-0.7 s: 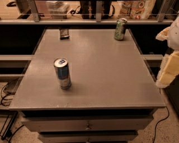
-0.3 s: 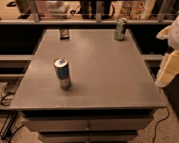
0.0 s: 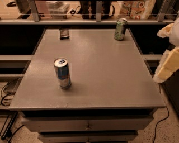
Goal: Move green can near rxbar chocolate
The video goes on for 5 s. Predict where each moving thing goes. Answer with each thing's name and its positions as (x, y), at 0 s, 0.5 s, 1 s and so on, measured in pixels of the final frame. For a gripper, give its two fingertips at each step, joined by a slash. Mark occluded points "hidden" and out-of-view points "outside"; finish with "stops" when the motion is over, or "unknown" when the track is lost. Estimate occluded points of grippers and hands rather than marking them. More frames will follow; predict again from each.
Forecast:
robot gripper with yellow fingers: (157, 80)/(156, 74) (148, 67)/(149, 61) (141, 56)/(143, 50) (136, 48)/(139, 43) (132, 46)/(135, 42) (122, 40)/(126, 36) (118, 38)/(122, 34) (117, 38)/(121, 34) (114, 39)/(118, 34) (109, 39)/(113, 35) (106, 36)/(110, 32)

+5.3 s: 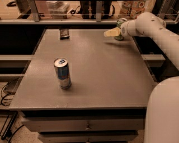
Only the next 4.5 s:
green soda can: (121, 29) (118, 28) (115, 26) (105, 22) (98, 19) (90, 21) (81, 22) (74, 25) (70, 28) (71, 30)
robot gripper with yellow fingers: (104, 34)/(110, 30) (108, 31)/(112, 27) (108, 27)/(111, 24) (98, 24)/(102, 21) (92, 21)/(95, 18) (83, 23)/(87, 19) (74, 24)/(78, 21) (67, 27)/(71, 23) (63, 30)/(67, 27) (63, 32)/(67, 28)

